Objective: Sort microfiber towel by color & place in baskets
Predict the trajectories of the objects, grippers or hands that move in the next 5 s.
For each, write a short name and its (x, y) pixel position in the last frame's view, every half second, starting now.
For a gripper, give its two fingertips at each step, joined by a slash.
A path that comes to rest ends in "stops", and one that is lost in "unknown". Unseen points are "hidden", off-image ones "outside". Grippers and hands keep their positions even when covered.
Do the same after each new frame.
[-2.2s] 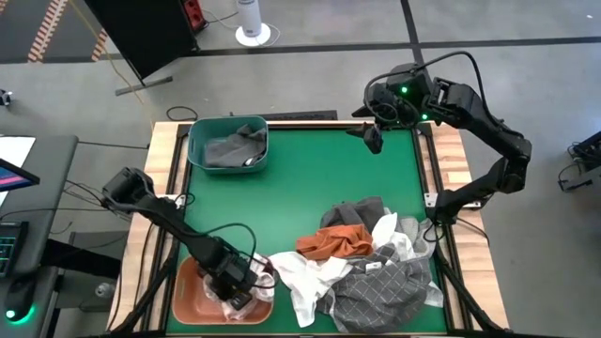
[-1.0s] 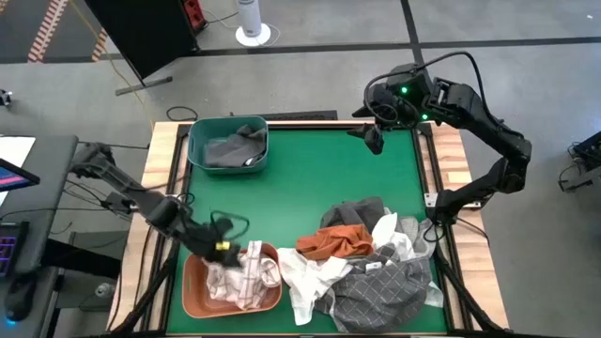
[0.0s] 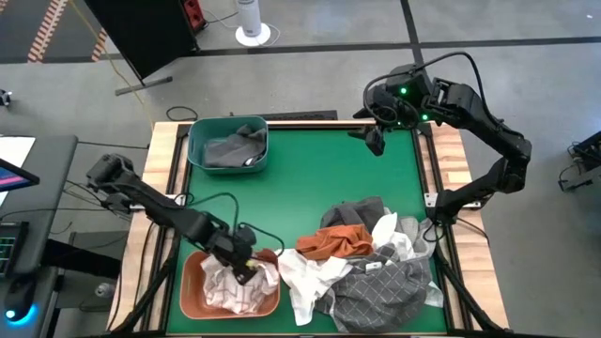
dark gray towel: (354, 214) (354, 214) (354, 215) (354, 215) (354, 209) (346, 180) (320, 158) (330, 160) (333, 159) (306, 132) (243, 96)
orange towel: (334, 242) (334, 242) (334, 242) (334, 242) (334, 241) (330, 232) (321, 224) stops
robot's left gripper: (245, 265)/(250, 271) (256, 203)/(261, 206) (267, 190)/(272, 193) (267, 185)/(272, 188) (270, 180)/(275, 183) (278, 162)/(282, 166) (295, 145)/(302, 154) (327, 140)/(340, 156) (337, 136)/(338, 137) (293, 100)/(293, 100) (218, 49)/(218, 49)
robot's right gripper: (348, 135)/(353, 119) (357, 185)/(354, 169) (351, 214)/(350, 198) (357, 226)/(355, 216) (351, 195)/(351, 195) (337, 141)/(337, 141) (327, 129)/(327, 129) (322, 141)/(322, 141) (331, 145)/(331, 139) (366, 123)/(371, 102) (361, 128)/(368, 111)

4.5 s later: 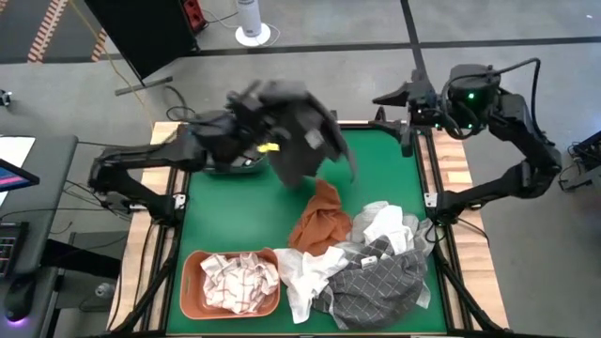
dark gray towel: (302, 130) (238, 94) (229, 86) (241, 100) (236, 131) (237, 146) stops
robot's left gripper: (286, 95)/(287, 96) (216, 46)/(216, 46) (203, 11)/(203, 12) (232, 70)/(232, 70) (216, 113)/(216, 113) (236, 143)/(236, 143) (232, 138)/(233, 138) (233, 151)/(241, 152) (234, 132)/(245, 136) (247, 124)/(256, 133) (249, 137)/(254, 143)
robot's right gripper: (368, 122)/(372, 102) (360, 129)/(367, 112) (353, 138)/(359, 121) (353, 140)/(359, 123) (353, 139)/(359, 123) (352, 144)/(357, 128) (351, 149)/(356, 133) (352, 143)/(358, 127) (352, 143)/(358, 127) (352, 139)/(358, 123) (350, 129)/(361, 117)

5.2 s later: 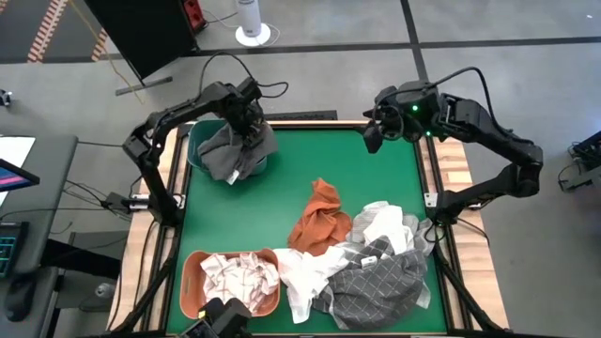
robot's left gripper: (248, 136)/(253, 142) (248, 152)/(252, 158) (251, 151)/(253, 155) (237, 142)/(240, 145) (226, 168)/(228, 170) (230, 146)/(233, 149) (235, 158)/(239, 158) (240, 139)/(244, 139) (243, 154)/(245, 154) (245, 135)/(246, 135) (255, 140)/(257, 141)

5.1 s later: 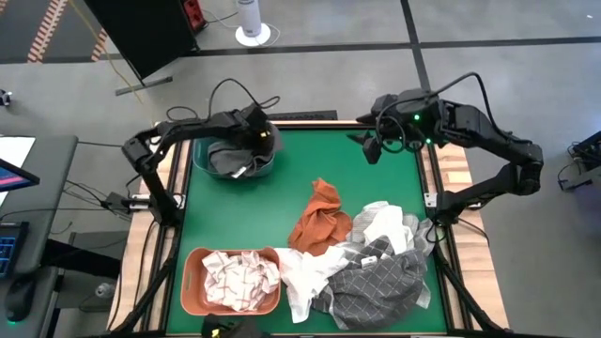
robot's left gripper: (256, 142)/(257, 142) (263, 123)/(265, 124) (280, 137)/(284, 146) (287, 145)/(288, 159) (286, 148)/(284, 161) (279, 145)/(277, 149) (287, 145)/(287, 145) (282, 119)/(282, 119) (251, 139)/(251, 139) (254, 151)/(254, 151) (230, 143)/(230, 143)

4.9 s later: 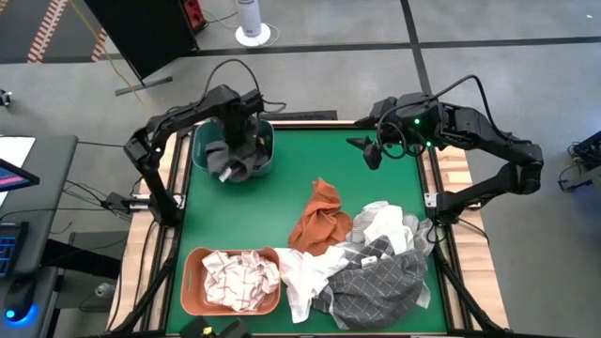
robot's left gripper: (234, 150)/(234, 150) (237, 132)/(237, 132) (240, 165)/(240, 165) (245, 163)/(245, 163) (244, 164)/(243, 166) (242, 158)/(242, 169) (235, 155)/(240, 167) (229, 154)/(236, 165) (235, 138)/(242, 149) (228, 138)/(238, 148) (224, 148)/(234, 158)

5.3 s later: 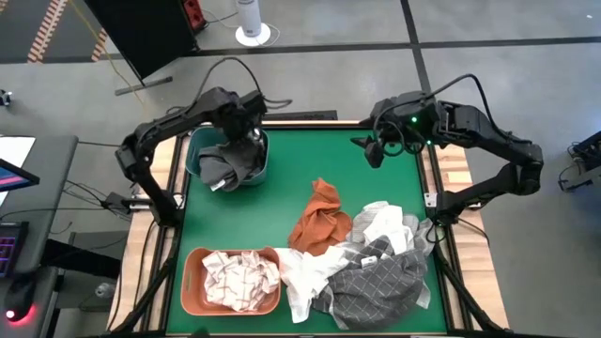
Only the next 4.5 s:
robot's left gripper: (234, 138)/(242, 150) (241, 131)/(246, 144) (217, 171)/(216, 185) (223, 169)/(223, 179) (225, 180)/(225, 181) (229, 153)/(230, 154) (227, 165)/(228, 166) (230, 164)/(234, 166) (231, 151)/(241, 157) (234, 132)/(245, 137)

